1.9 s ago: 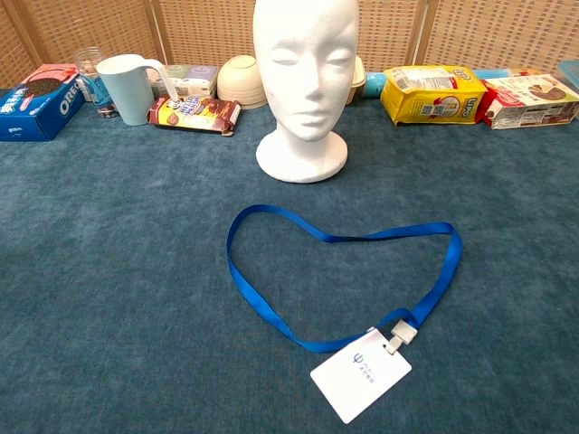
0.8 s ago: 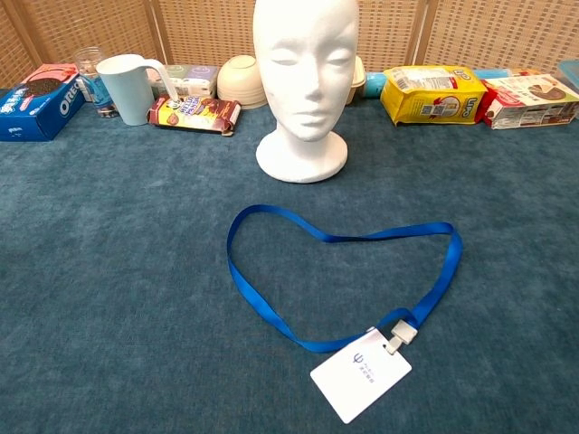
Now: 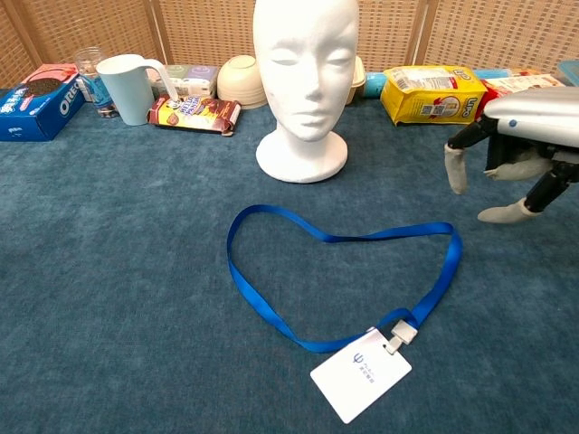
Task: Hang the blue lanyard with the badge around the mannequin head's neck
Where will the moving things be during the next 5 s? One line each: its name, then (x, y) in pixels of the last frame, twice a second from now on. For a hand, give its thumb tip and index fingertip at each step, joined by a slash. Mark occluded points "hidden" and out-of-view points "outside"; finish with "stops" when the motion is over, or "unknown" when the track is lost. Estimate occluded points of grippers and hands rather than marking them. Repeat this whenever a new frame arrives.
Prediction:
right robot hand: (481, 216)/(460, 191) (461, 234)/(438, 214) (460, 248)/(429, 228) (458, 253)/(430, 237) (457, 257)/(435, 246) (458, 257)/(440, 248) (464, 256)/(446, 247) (470, 254)/(450, 246) (471, 255)/(451, 247) (469, 253)/(451, 247) (464, 254)/(451, 250)

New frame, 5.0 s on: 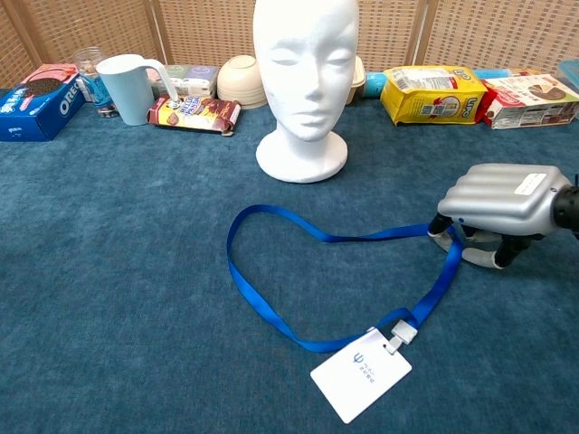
left robot hand: outside outside outside (59, 228)/(86, 193) (131, 241)/(153, 215) (186, 255)/(204, 233) (213, 266)/(229, 243) (234, 274)/(250, 251) (228, 275)/(243, 252) (226, 273)/(232, 253) (225, 270)/(222, 252)
right robot hand: (464, 254)/(451, 250) (460, 249)/(448, 245) (461, 242)/(450, 239) (462, 242)/(450, 238) (463, 244)/(451, 240) (465, 245)/(453, 241) (469, 244)/(457, 241) (472, 242)/(462, 238) stops

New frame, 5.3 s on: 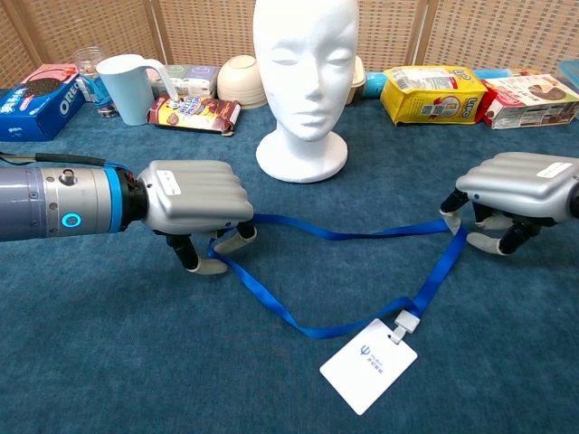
blue lanyard with white badge: (349, 301) (341, 290) (326, 241) (317, 146) (310, 65) (312, 40) (299, 31) (291, 29) (303, 27) (314, 14) (318, 10)
left robot hand: (224, 268)/(217, 250) (211, 230)/(199, 214) (197, 159)/(179, 144) (178, 59)/(154, 46) outside outside outside outside outside outside outside
right robot hand: (469, 237)/(456, 232) (455, 215)/(441, 208) (438, 155)/(424, 146) (446, 61)/(432, 53) outside outside outside outside outside outside outside

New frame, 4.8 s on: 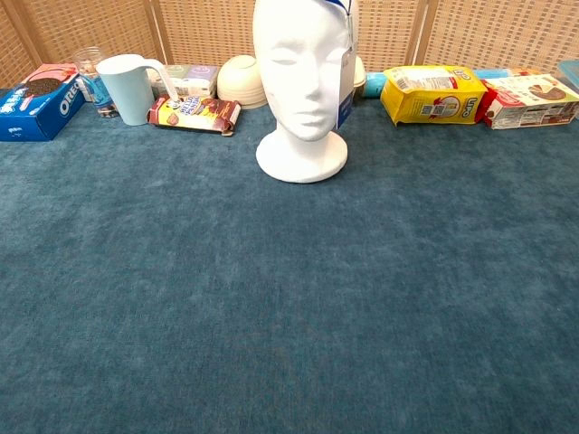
blue lanyard with white badge: (317, 11) (319, 9) (333, 7) (333, 5) (333, 9) (331, 6) (330, 4) (337, 3) (348, 6) (347, 22) (326, 35)

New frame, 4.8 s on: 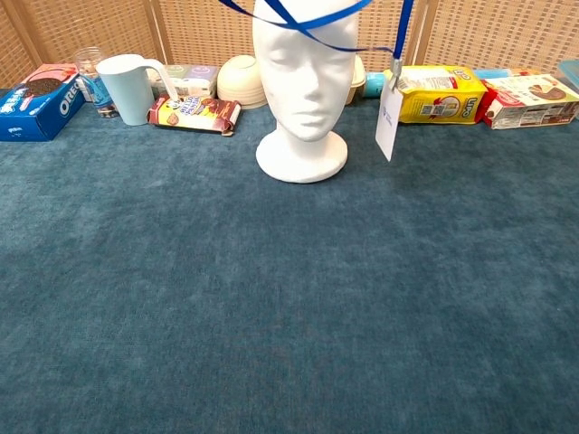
blue lanyard with white badge: (335, 36) (313, 34) (292, 31) (282, 27) (285, 28) (295, 29) (300, 26) (301, 23) (301, 17) (302, 15) (306, 12)

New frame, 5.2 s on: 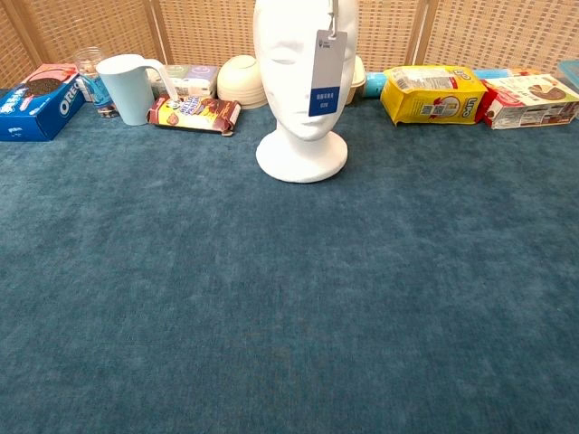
blue lanyard with white badge: (308, 11) (315, 11) (315, 10) (315, 9) (317, 14) (319, 22) (315, 25) (309, 30) (308, 37) (315, 32) (317, 35)

